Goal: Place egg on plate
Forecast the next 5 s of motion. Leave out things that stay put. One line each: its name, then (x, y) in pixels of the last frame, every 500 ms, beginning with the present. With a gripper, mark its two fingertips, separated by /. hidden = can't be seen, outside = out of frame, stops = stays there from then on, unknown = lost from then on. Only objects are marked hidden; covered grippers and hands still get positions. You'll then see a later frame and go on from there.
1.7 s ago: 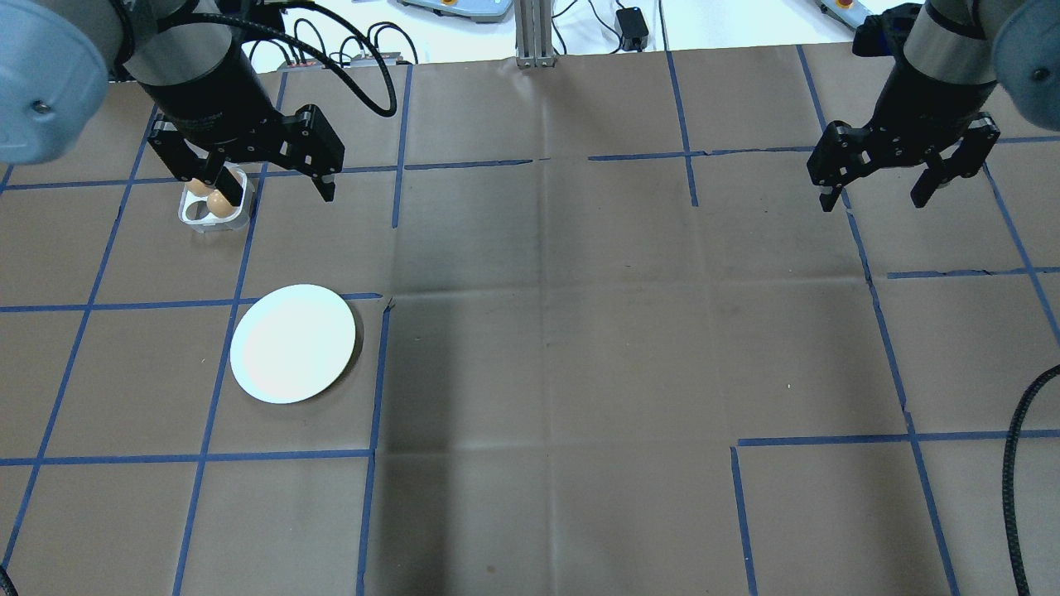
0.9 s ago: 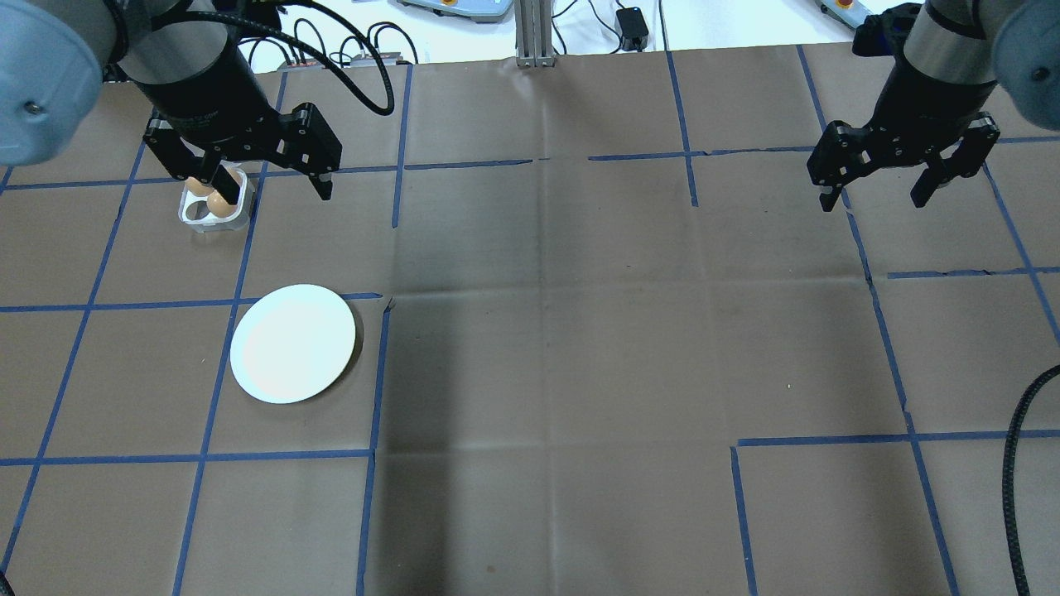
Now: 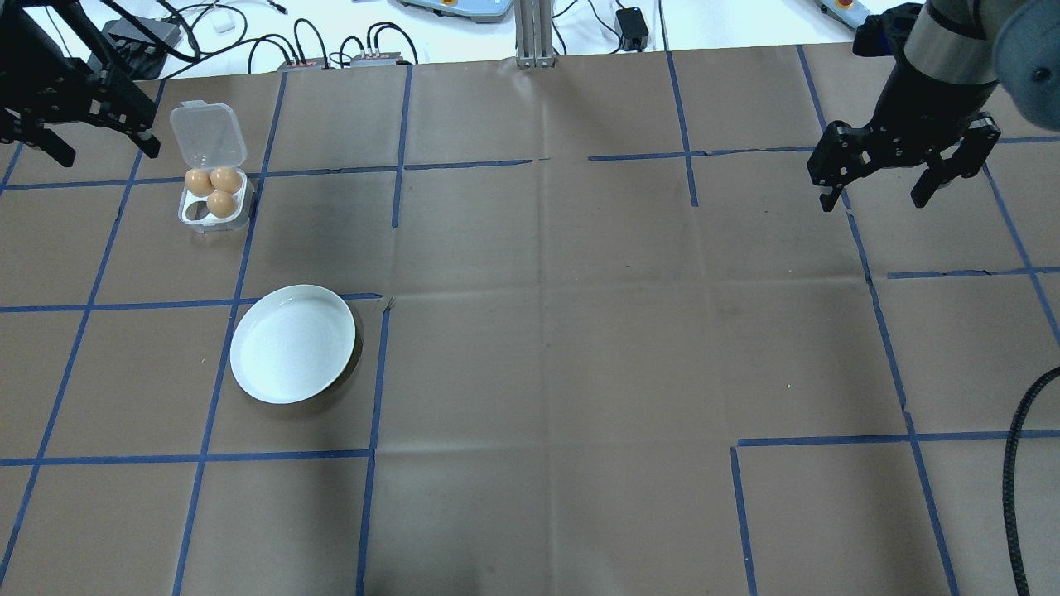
brown egg: (220, 204) (220, 204) (220, 204) (220, 204) (220, 204) (220, 204) (220, 204) (218, 204) (216, 203) (202, 190) (191, 188)
robot's left gripper: (76, 158)/(156, 150) (47, 98)/(118, 94) (131, 114)/(192, 109) (175, 155)/(229, 150) (196, 191)/(248, 188) (190, 202)/(243, 203) (199, 206)/(237, 207) (209, 208)/(231, 208) (218, 205)/(218, 205) (207, 193)/(207, 193) (190, 186)/(190, 186)

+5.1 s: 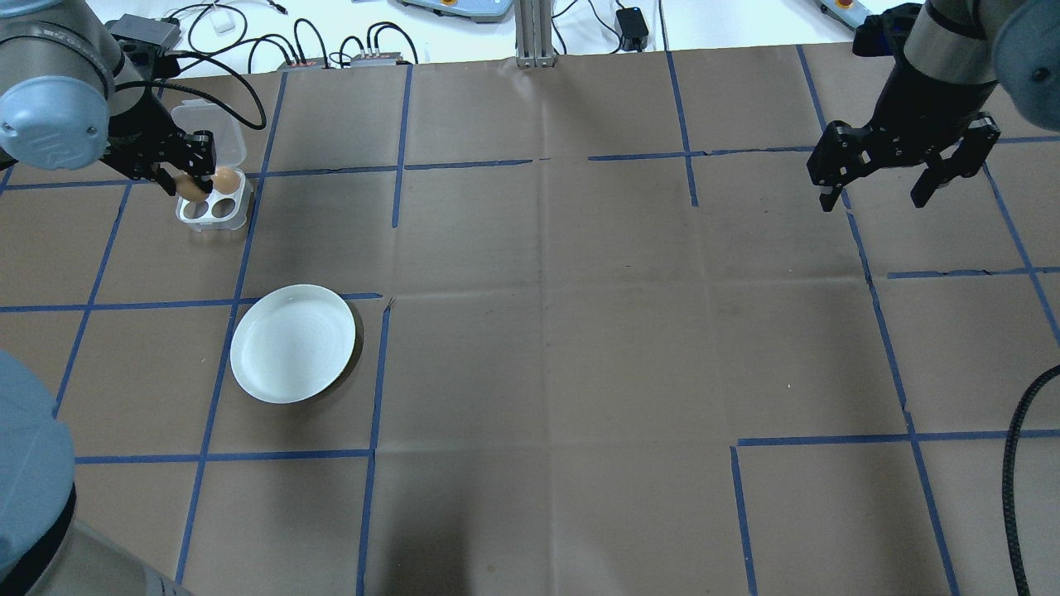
brown egg: (190, 189) (263, 234) (297, 300) (287, 301) (289, 303) (310, 317) (312, 326) (333, 328) stops
robot's left gripper: (195, 191)/(195, 191) (266, 233)/(266, 233) (295, 302)/(301, 301) (267, 316)/(329, 307) (242, 284)/(307, 275) (187, 207)/(255, 198) (137, 160)/(203, 150) (109, 145)/(171, 147) (122, 139)/(169, 163) (141, 135)/(170, 172) (166, 138)/(188, 173)

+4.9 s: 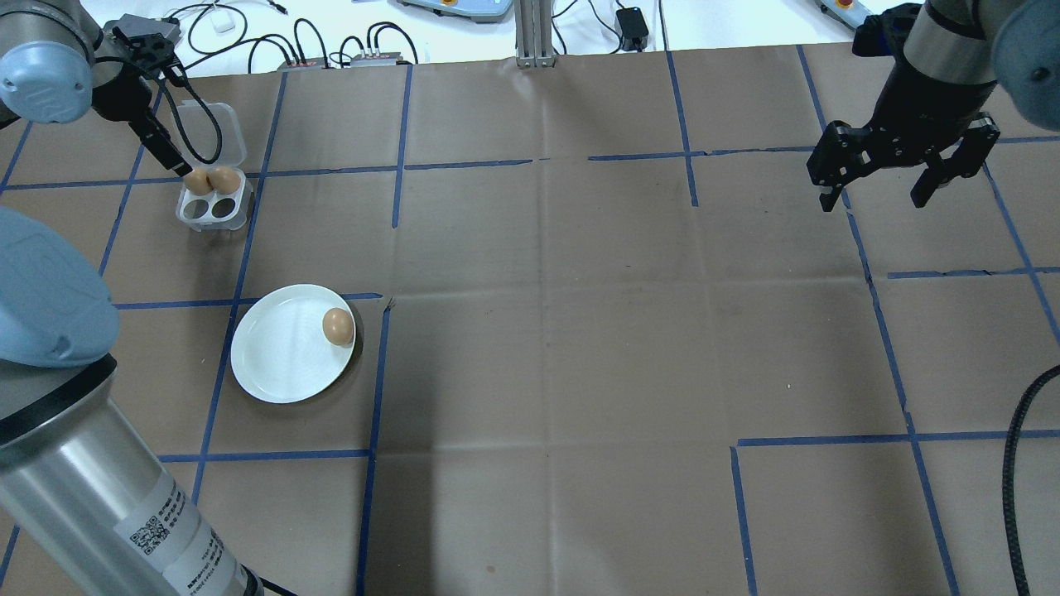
brown egg: (199, 180) (199, 180) (199, 180) (199, 180) (199, 180) (199, 180) (199, 180) (199, 180) (199, 180) (198, 180) (180, 165)
robot's left gripper: (163, 136)/(185, 171) (180, 151)/(200, 184) (188, 159)/(203, 193) (190, 164)/(205, 197) (193, 170)/(205, 196) (184, 175)/(194, 198) (183, 172)/(194, 195) (188, 170)/(200, 193) (195, 174)/(203, 190) (195, 178)/(199, 186) (173, 162)/(177, 170)

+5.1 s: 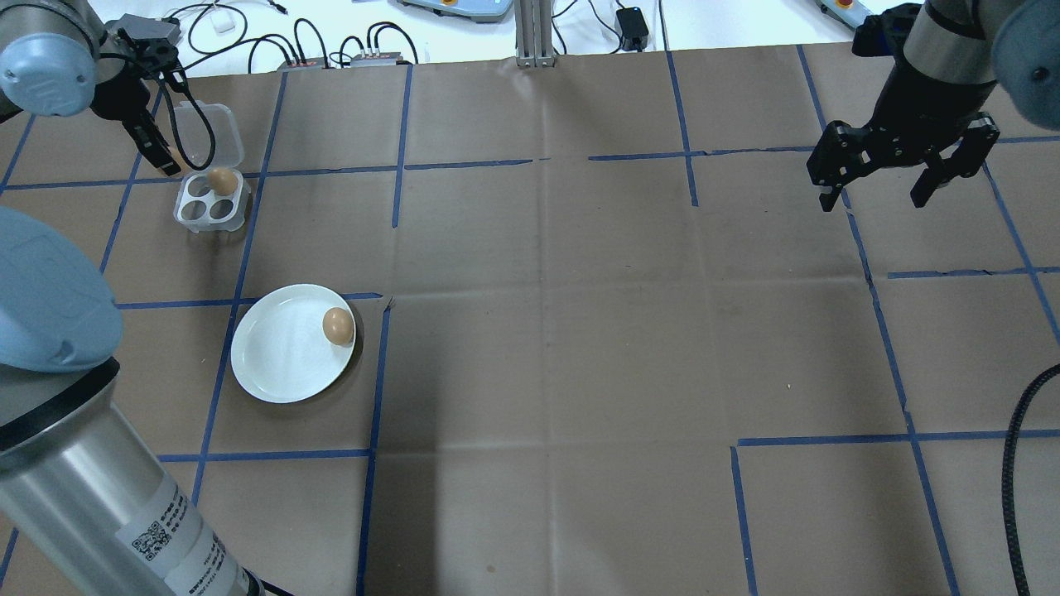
brown egg: (172, 159) (168, 186) (227, 270) (274, 325) (298, 308) (297, 300) (296, 301) (295, 306) (291, 303) stops
robot's left gripper: (167, 158)/(171, 166) (166, 180)/(171, 188) (227, 280)/(233, 287) (263, 312)/(285, 334) (260, 297)/(294, 332) (238, 262)/(276, 300) (198, 195)/(241, 233) (160, 161)/(223, 175) (116, 149)/(182, 147) (133, 127)/(194, 125) (191, 154)/(246, 152)

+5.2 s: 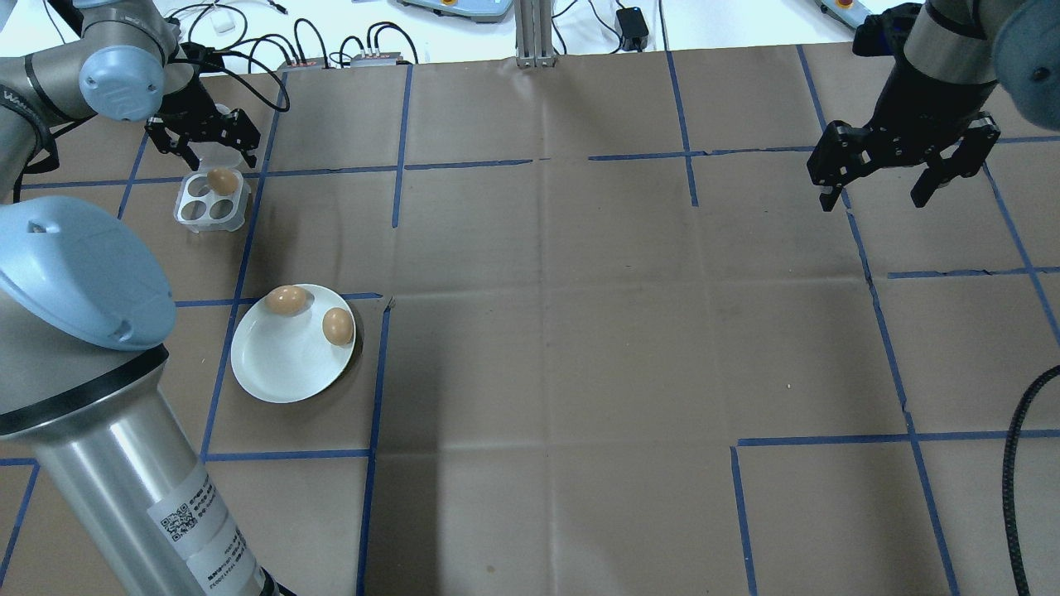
brown egg: (224, 180) (224, 180) (224, 180) (224, 181) (224, 183) (221, 183) (201, 170) (215, 206) (255, 272) (294, 312) (314, 305)
robot's left gripper: (198, 165)/(251, 163) (193, 173)/(244, 170) (204, 178)/(244, 175) (211, 180)/(240, 177) (216, 181)/(235, 179) (219, 180)/(224, 179) (195, 161)/(198, 160) (201, 193)/(204, 192) (258, 276)/(262, 276) (269, 310)/(317, 304) (256, 297)/(318, 289)

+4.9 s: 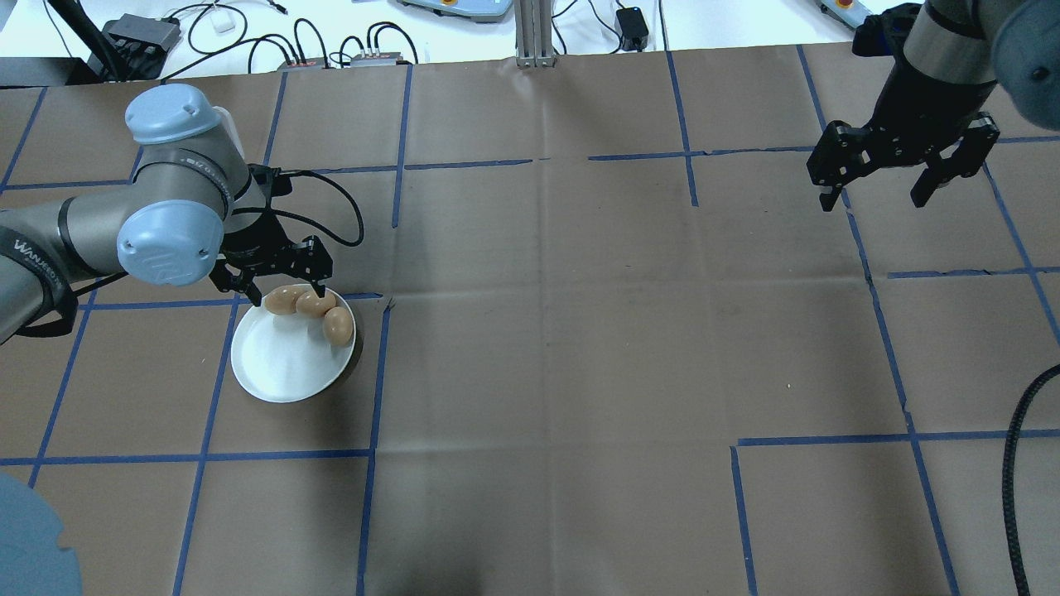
robot's left gripper: (259, 300)/(321, 292) (214, 272)/(285, 263) (165, 276)/(251, 260) (183, 216)/(273, 199) (233, 184)/(318, 171) (253, 184)/(336, 173) (262, 182)/(343, 174) (265, 179)/(345, 171) (265, 175)/(345, 168) (261, 167)/(342, 159) (258, 165)/(340, 157)

